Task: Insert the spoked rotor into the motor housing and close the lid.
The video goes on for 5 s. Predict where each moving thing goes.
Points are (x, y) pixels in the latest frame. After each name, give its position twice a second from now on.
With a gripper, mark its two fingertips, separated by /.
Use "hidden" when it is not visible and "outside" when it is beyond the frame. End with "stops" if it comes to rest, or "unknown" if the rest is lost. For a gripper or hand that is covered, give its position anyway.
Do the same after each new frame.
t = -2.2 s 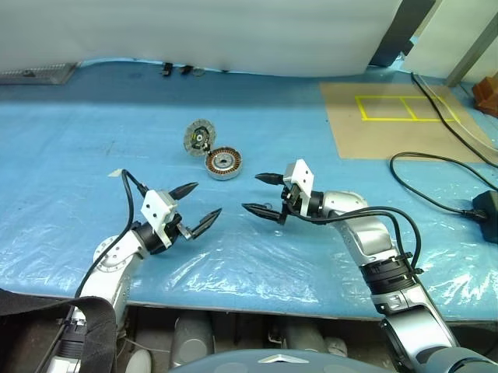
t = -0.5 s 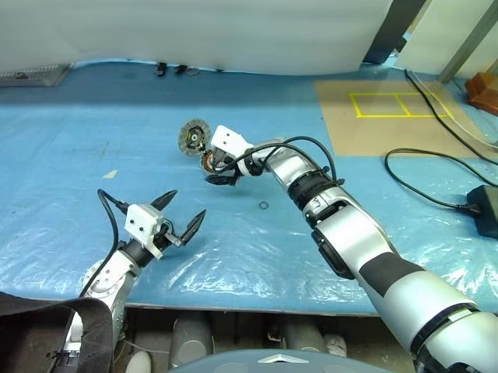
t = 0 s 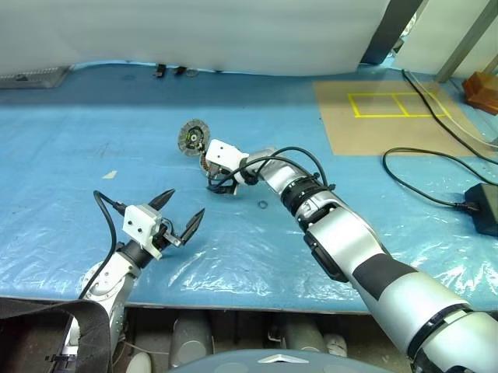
round motor housing with copper coils: (219, 162) (220, 163) (218, 168) (210, 180) (207, 196) stops
round gray motor lid: (195, 138) (198, 138) (197, 141) (190, 150) (183, 167) (179, 172) stops
small metal ring: (262, 205) (263, 205) (263, 205) (261, 205) (261, 205) (261, 205) (261, 205) (262, 205) (263, 207) (253, 199) (220, 174)
left gripper: (175, 189)/(205, 208) (175, 184)/(205, 204) (174, 180)/(204, 201) (174, 178)/(204, 202) (168, 190)/(197, 214) (169, 191)/(196, 216) (172, 194)/(198, 219) (174, 195)/(201, 220) (175, 195)/(201, 219) (173, 195)/(200, 218) (167, 197)/(195, 219)
right gripper: (209, 162)/(207, 187) (211, 162)/(211, 185) (211, 164)/(213, 185) (206, 174)/(209, 193) (204, 190)/(205, 216) (213, 184)/(210, 215) (241, 182)/(234, 210) (265, 192)/(255, 218) (264, 197)/(257, 218) (254, 193)/(250, 203) (220, 169)/(217, 179)

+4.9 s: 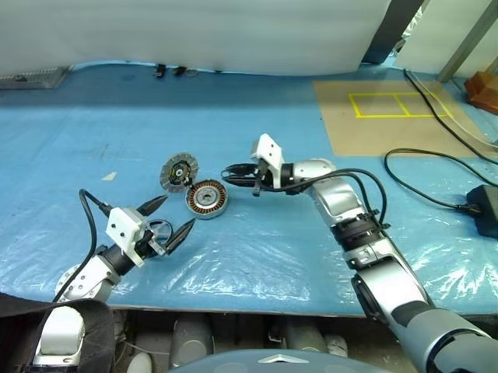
small metal ring: (226, 174) (207, 184) (204, 198) stops
right gripper: (226, 169)/(223, 179) (207, 179)/(204, 187) (204, 194)/(202, 200) (204, 191)/(202, 197) (204, 192)/(202, 198) (204, 193)/(203, 199) (204, 193)/(202, 199) (204, 192)/(202, 199) (201, 189)/(199, 199) (197, 184)/(195, 193) (199, 191)/(198, 195)

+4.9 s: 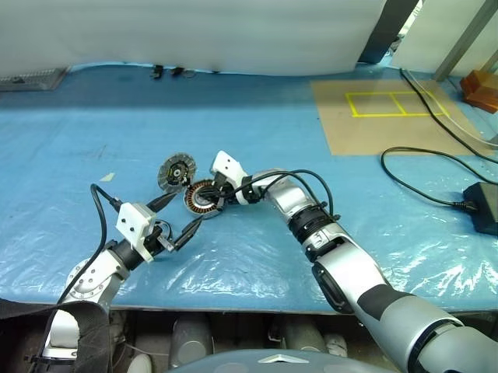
spoked rotor: (150, 239) (150, 239) (150, 239) (150, 239) (150, 239) (150, 239) (150, 239) (150, 239) (148, 240) (148, 242) (161, 233)
left gripper: (177, 193)/(204, 216) (172, 193)/(200, 216) (168, 193)/(196, 215) (154, 200)/(182, 221) (142, 209)/(166, 229) (147, 189)/(170, 216) (143, 199)/(158, 223) (139, 219)/(147, 241) (144, 225)/(149, 250) (147, 231)/(150, 254) (157, 223)/(160, 239)
right gripper: (199, 191)/(198, 195) (200, 192)/(198, 195) (200, 192)/(199, 196) (199, 184)/(199, 187) (214, 187)/(213, 190) (224, 187)/(224, 190) (229, 188)/(229, 191) (232, 188)/(232, 191) stops

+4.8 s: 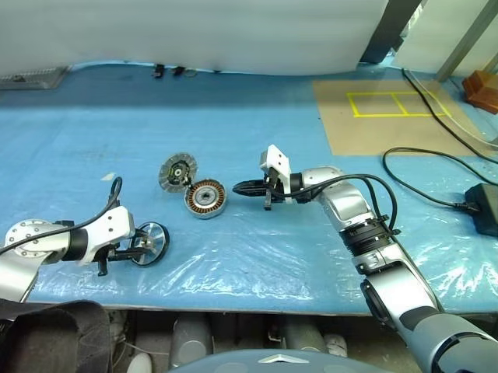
spoked rotor: (149, 244) (178, 216) (197, 193) (202, 188) (201, 192) (201, 196) (208, 193) (210, 193) (211, 193) (209, 193) (206, 189)
left gripper: (146, 234)/(149, 250) (173, 207)/(178, 221) (191, 186)/(197, 198) (197, 182)/(202, 193) (196, 186)/(201, 198) (195, 189)/(202, 204) (194, 186)/(210, 204) (203, 184)/(212, 194) (212, 182)/(215, 185) (217, 188)/(219, 191) (208, 185)/(210, 188)
right gripper: (233, 187)/(233, 190) (237, 193)/(237, 196) (240, 197)/(240, 200) (243, 198)/(243, 201) (244, 197)/(244, 200) (244, 197)/(244, 200) (243, 197)/(243, 200) (241, 195)/(241, 198) (240, 193)/(240, 196) (238, 190)/(238, 193) (225, 175)/(225, 178)

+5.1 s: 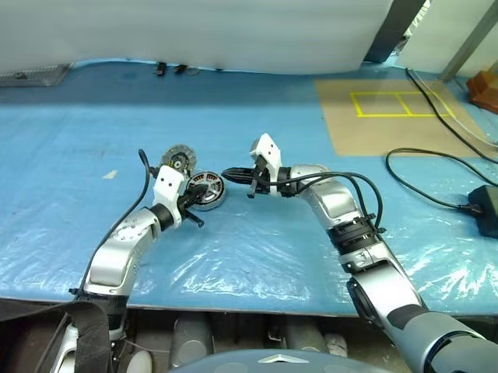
round gray motor lid: (178, 164) (180, 163) (177, 165) (177, 165) (178, 165) (178, 165) (177, 166) (177, 165) (192, 172) (202, 185) (202, 187)
left gripper: (205, 184)/(208, 187) (205, 182)/(207, 185) (208, 169)/(210, 172) (205, 169)/(207, 172) (206, 174)/(209, 177) (196, 183)/(199, 186) (174, 191)/(176, 194) (162, 166)/(164, 169) (195, 158)/(197, 161) (212, 171)/(214, 175) (205, 165)/(207, 169)
right gripper: (222, 172)/(222, 175) (216, 169)/(216, 172) (224, 170)/(224, 173) (231, 165)/(231, 168) (235, 166)/(235, 169) (235, 176)/(235, 179) (235, 186)/(235, 190) (237, 192)/(237, 195) (238, 193)/(238, 196) (241, 186)/(241, 190) (226, 169)/(225, 173)

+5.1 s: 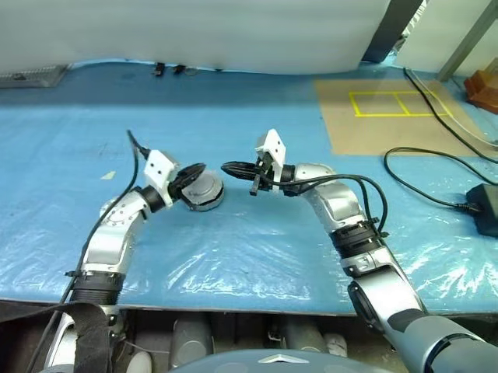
round motor housing with copper coils: (205, 192) (206, 191) (204, 192) (204, 192) (203, 193) (209, 205) (207, 207) (205, 207) (203, 207) stops
round gray motor lid: (202, 187) (205, 187) (202, 189) (203, 189) (202, 190) (209, 201) (206, 203) (204, 203) (202, 204) stops
left gripper: (203, 163)/(205, 166) (177, 191)/(179, 194) (171, 198)/(173, 201) (171, 195)/(173, 198) (170, 192)/(173, 195) (169, 191)/(171, 194) (172, 191)/(174, 194) (175, 191)/(178, 194) (179, 190)/(181, 194) (179, 188)/(181, 191) (173, 200)/(175, 204)
right gripper: (222, 166)/(221, 169) (196, 157)/(181, 185) (198, 172)/(184, 197) (197, 172)/(185, 196) (195, 173)/(186, 195) (198, 186)/(194, 211) (196, 187)/(192, 212) (194, 187)/(190, 213) (191, 187)/(188, 214) (189, 189)/(188, 216) (188, 190)/(188, 217)

